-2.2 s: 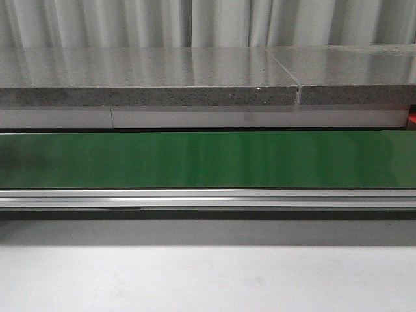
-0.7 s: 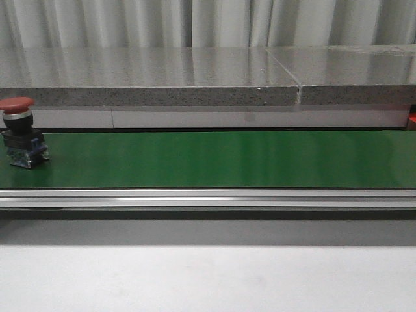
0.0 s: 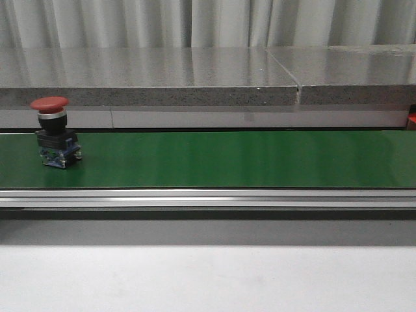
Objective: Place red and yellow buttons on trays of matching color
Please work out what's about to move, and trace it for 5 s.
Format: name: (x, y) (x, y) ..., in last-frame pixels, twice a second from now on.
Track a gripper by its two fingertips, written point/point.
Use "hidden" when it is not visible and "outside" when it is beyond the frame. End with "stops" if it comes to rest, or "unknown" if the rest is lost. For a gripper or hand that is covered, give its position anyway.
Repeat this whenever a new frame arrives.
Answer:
red push button: (56, 133) (82, 132) (110, 132) (135, 131) (159, 131) (181, 131) (206, 131) (231, 131) (257, 131) (284, 131) (311, 131)
yellow push button: hidden hidden hidden hidden hidden hidden hidden hidden (7, 131) (30, 131) (53, 131)

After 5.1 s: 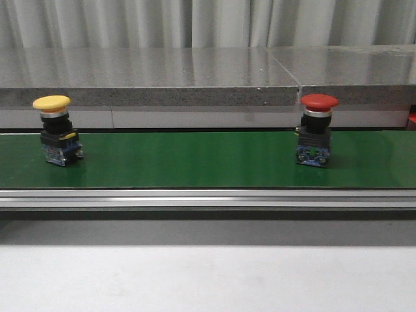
red push button: (316, 131) (342, 131) (367, 130) (393, 112) (413, 98) hidden hidden hidden hidden hidden hidden
yellow push button: (58, 131) (82, 131) (106, 130) (131, 130) (156, 130) (180, 130) (204, 129) (229, 129) (254, 129) (277, 129) (300, 129)
robot's right gripper: outside outside (392, 117)/outside (374, 123)/(411, 120) outside outside outside outside outside outside outside

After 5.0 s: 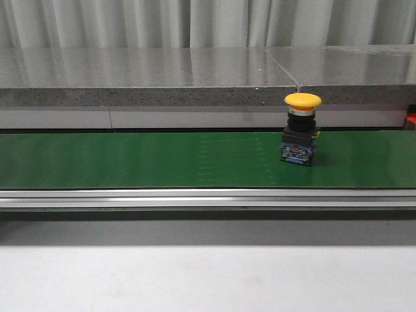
yellow push button: (300, 129) (326, 129) (354, 129) (379, 128) (404, 128) (410, 128) hidden hidden hidden hidden hidden
robot's right gripper: outside outside outside (406, 121)/outside (390, 117)/outside (408, 111)/outside outside outside outside outside outside

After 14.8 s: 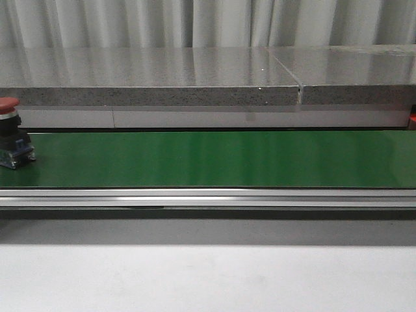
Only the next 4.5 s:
red push button: (9, 133) (32, 133) (55, 133) (81, 133) (108, 132) (134, 132) (159, 132) (184, 132) (209, 132) (234, 131)

